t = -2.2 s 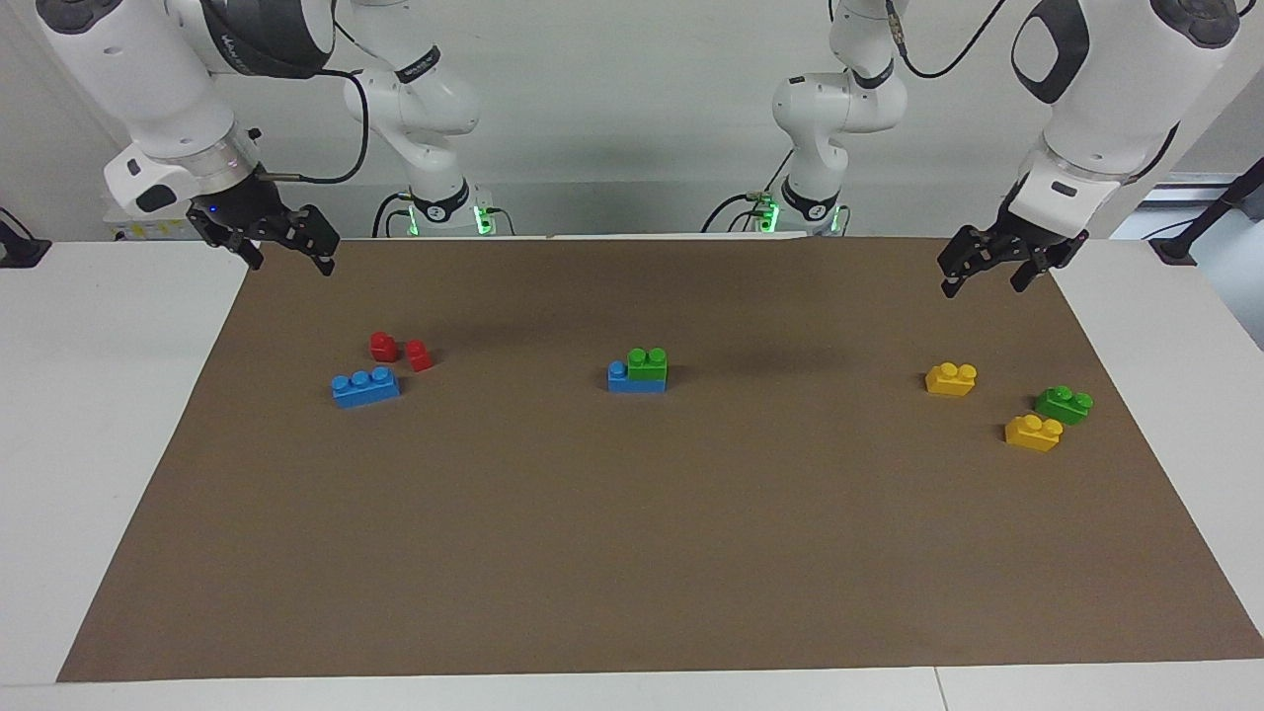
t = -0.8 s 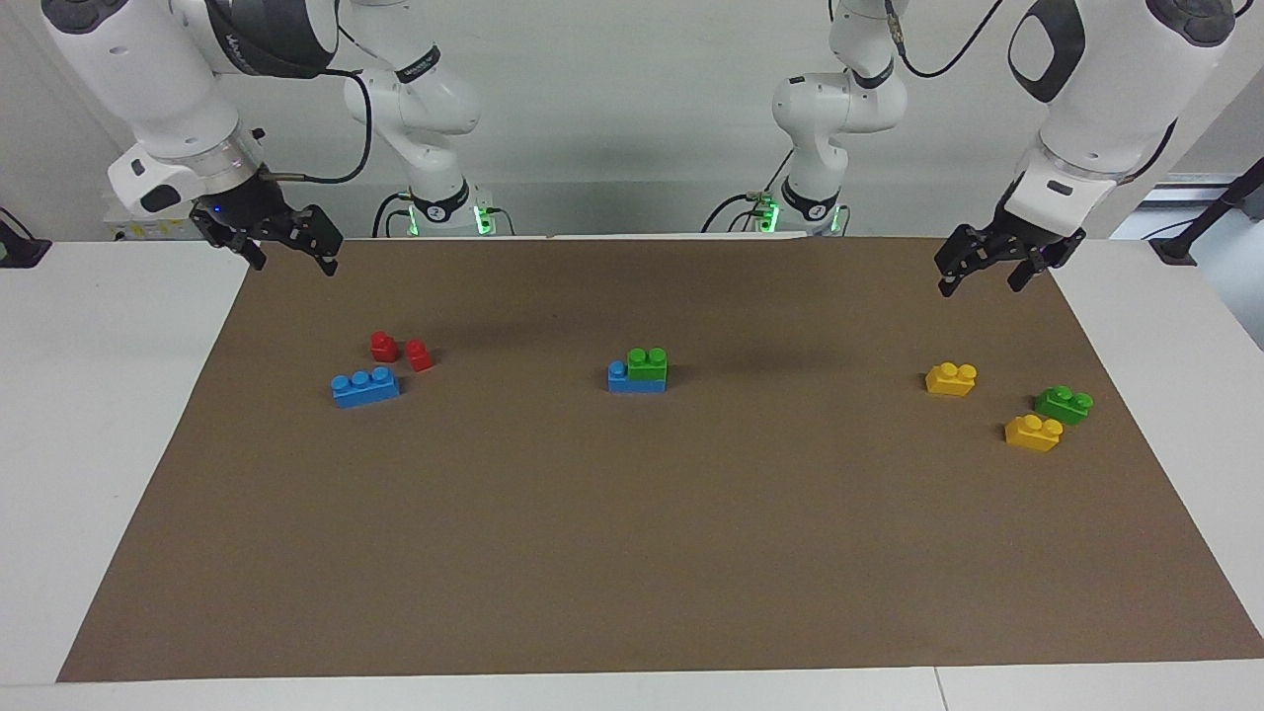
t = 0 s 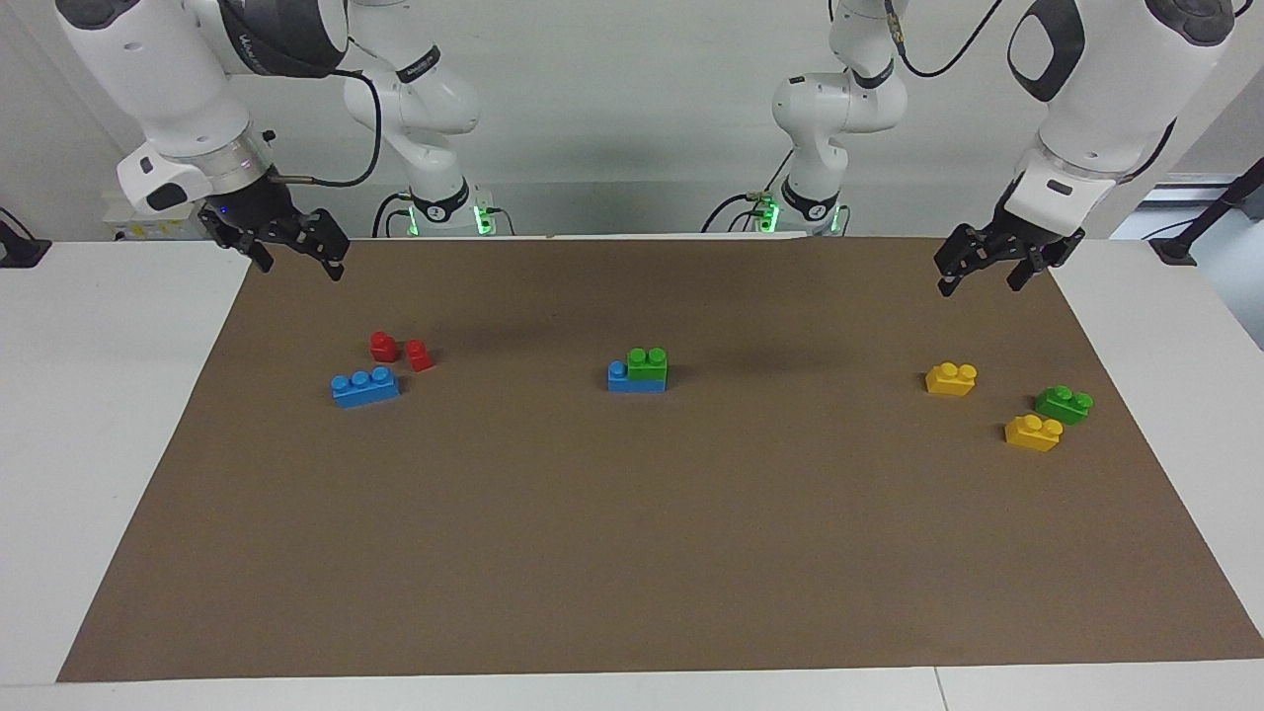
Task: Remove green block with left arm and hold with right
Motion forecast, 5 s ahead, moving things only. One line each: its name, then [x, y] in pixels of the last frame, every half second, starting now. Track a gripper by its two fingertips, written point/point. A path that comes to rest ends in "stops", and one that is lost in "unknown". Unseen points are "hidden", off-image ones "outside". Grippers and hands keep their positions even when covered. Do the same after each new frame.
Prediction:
robot's left gripper: [950, 292]/[1012, 282] [935, 299]/[975, 269] [908, 302]/[924, 259] [866, 303]/[868, 255] [818, 304]/[810, 257] [771, 305]/[755, 260] [714, 322]/[697, 280] [680, 339]/[666, 297] [671, 356]/[657, 315] [661, 381]/[647, 340] [661, 383]/[647, 342]
robot's right gripper: [286, 268]/[349, 279] [374, 269]/[420, 294] [460, 270]/[481, 310] [505, 281]/[514, 326] [546, 294]/[545, 341] [566, 313]/[562, 358] [576, 324]/[575, 369] [588, 334]/[588, 376] [587, 343]/[591, 385] [600, 346]/[606, 387] [610, 350]/[615, 390]

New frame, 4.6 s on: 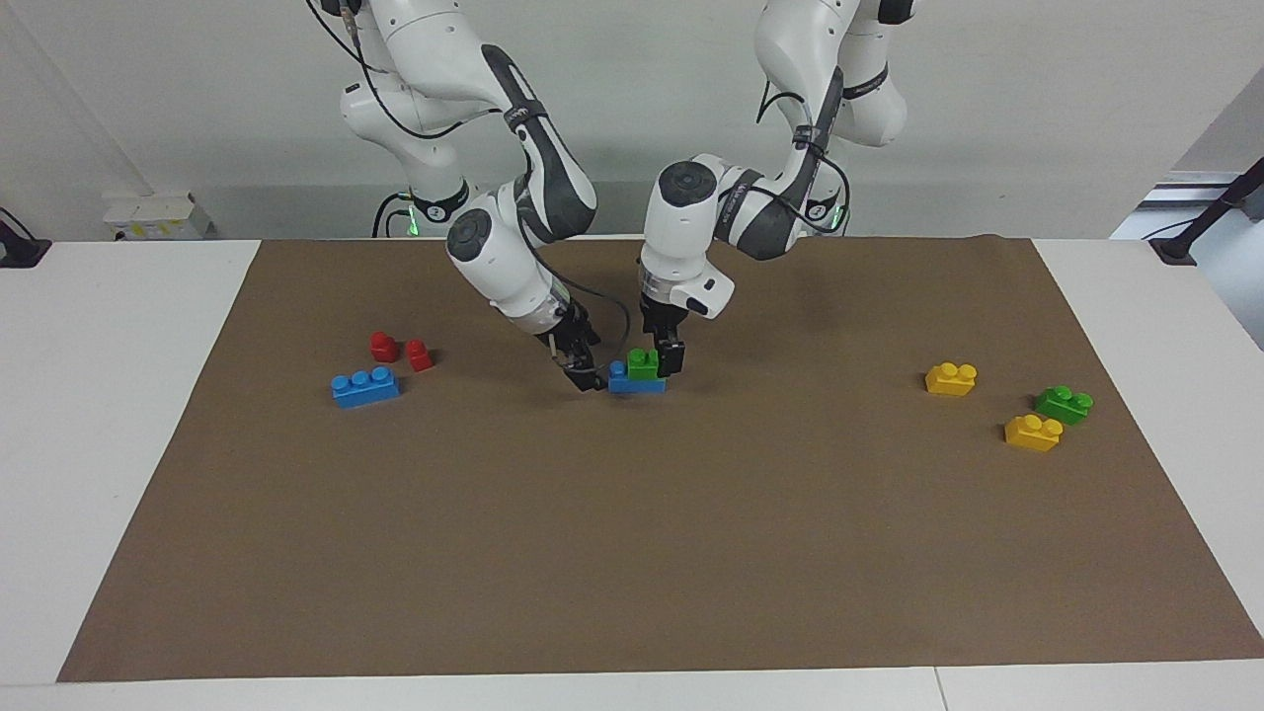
green block: [648, 365] [648, 365] [648, 365] [649, 362] [650, 359] [650, 358] [662, 350] [727, 342] [836, 360] [917, 378] [941, 402]
long blue block: [636, 379] [636, 379] [636, 379] [638, 376] [640, 373] [640, 373] [640, 373] [634, 375] [541, 393] [470, 405] [439, 413]
robot's left gripper: [660, 383]/[647, 342] [660, 382]/[647, 341] [658, 380]/[646, 339] [658, 380]/[646, 340] [658, 379]/[648, 339] [655, 370]/[652, 353] [663, 363]/[660, 348] [734, 356]/[730, 339] [848, 380]/[846, 363] [939, 392]/[937, 375] [953, 418]/[954, 402]
robot's right gripper: [601, 346]/[607, 387] [611, 351]/[616, 392] [614, 354]/[618, 394] [620, 367]/[621, 385] [621, 369]/[622, 384] [622, 368]/[622, 384] [621, 370]/[622, 385] [615, 373]/[616, 389] [528, 392]/[529, 409] [447, 406]/[446, 424] [423, 416]/[422, 433]

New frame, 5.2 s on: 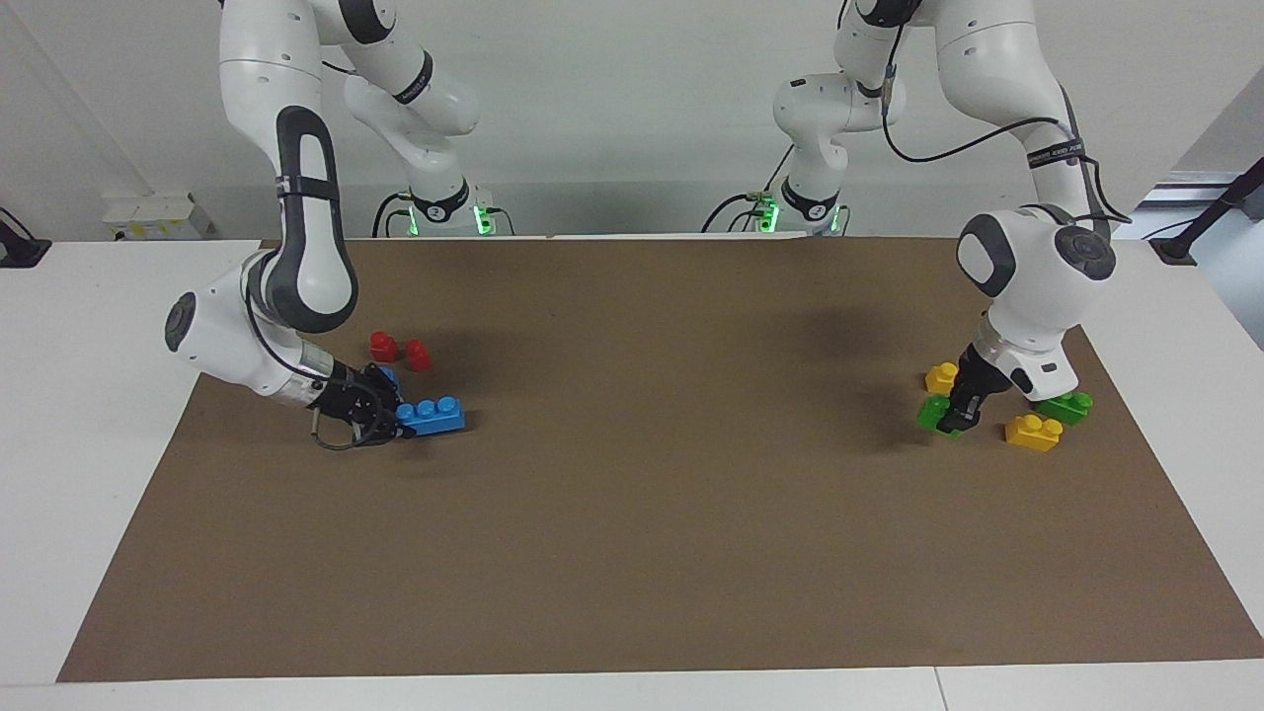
robot's left gripper: [948, 428]/[951, 413] [945, 441]/[948, 426] [947, 446]/[950, 431] [953, 453]/[962, 420] [947, 455]/[970, 418] [950, 416]/[997, 393] [952, 366]/[1011, 356] [965, 301]/[1029, 292] [958, 274]/[1022, 268] [955, 267]/[1018, 262] [953, 265]/[1017, 260]
robot's right gripper: [415, 417]/[415, 434] [412, 422]/[412, 439] [413, 421]/[413, 442] [419, 399]/[422, 444] [391, 370]/[408, 410] [350, 341]/[394, 363] [353, 282]/[412, 289] [364, 272]/[428, 270] [359, 263]/[424, 260] [328, 266]/[394, 268] [305, 269]/[370, 275]

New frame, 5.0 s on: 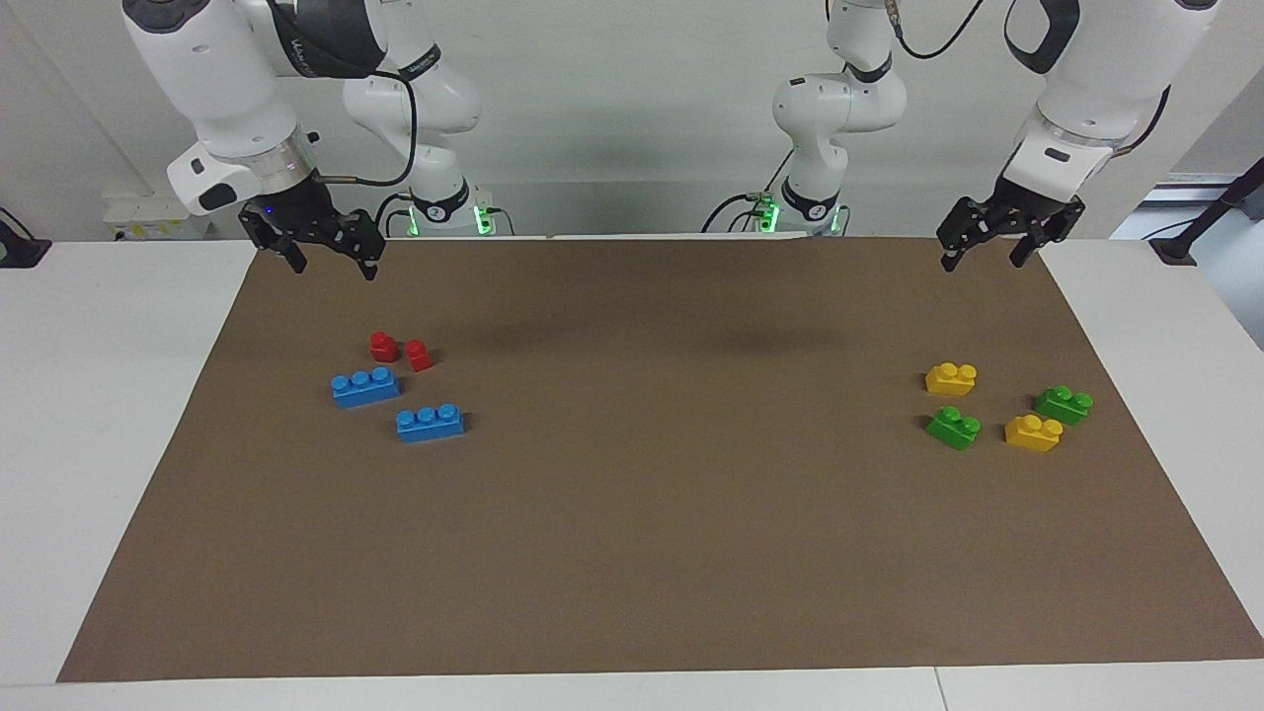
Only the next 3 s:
robot's right gripper: [305, 268]/[370, 275] [306, 269]/[371, 276] [302, 272]/[368, 278] [292, 271]/[359, 276] [285, 271]/[351, 276] [271, 270]/[338, 277] [270, 270]/[337, 277]

